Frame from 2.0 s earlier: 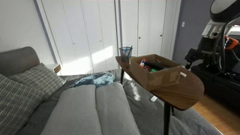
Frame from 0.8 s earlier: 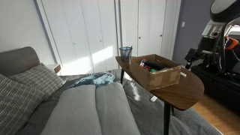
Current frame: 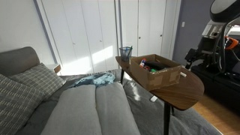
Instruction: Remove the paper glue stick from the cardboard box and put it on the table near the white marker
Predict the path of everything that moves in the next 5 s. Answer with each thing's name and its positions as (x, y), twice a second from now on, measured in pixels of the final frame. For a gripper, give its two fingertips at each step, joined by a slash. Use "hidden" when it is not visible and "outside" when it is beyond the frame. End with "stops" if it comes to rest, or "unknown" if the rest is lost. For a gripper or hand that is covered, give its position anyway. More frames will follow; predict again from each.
glue stick with orange cap: (142, 64) (142, 64) (142, 64) (142, 64) (142, 64) (142, 64) (142, 64) (142, 64) (142, 64) (142, 62) (140, 44)
gripper: (201, 71)/(187, 69) (201, 71)/(187, 69) (201, 70)/(188, 68) (194, 45)/(180, 42) (170, 47)/(156, 42) (163, 48)/(149, 43) (151, 58)/(139, 52) (147, 65)/(138, 61) (145, 66)/(138, 63) (142, 67)/(138, 65) (139, 45)/(135, 42)

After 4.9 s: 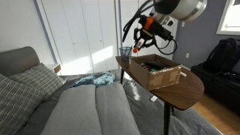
glue stick with orange cap: (138, 46) (154, 32) (174, 41) (176, 43) (177, 43) (177, 43) (177, 49) (171, 54) (161, 54) hidden hidden
gripper: (138, 50)/(135, 47) (155, 37)/(151, 34) (174, 45)/(169, 44) (177, 47)/(172, 46) (177, 47)/(172, 46) (177, 47)/(172, 46) (180, 51)/(176, 50) (176, 56)/(172, 56) (161, 55)/(158, 55) (164, 57)/(160, 58) (164, 61)/(161, 62)

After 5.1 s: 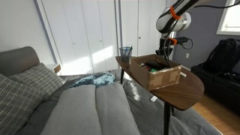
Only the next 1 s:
gripper: (164, 61)/(161, 62) (166, 60)/(159, 62) (166, 53)/(156, 54)

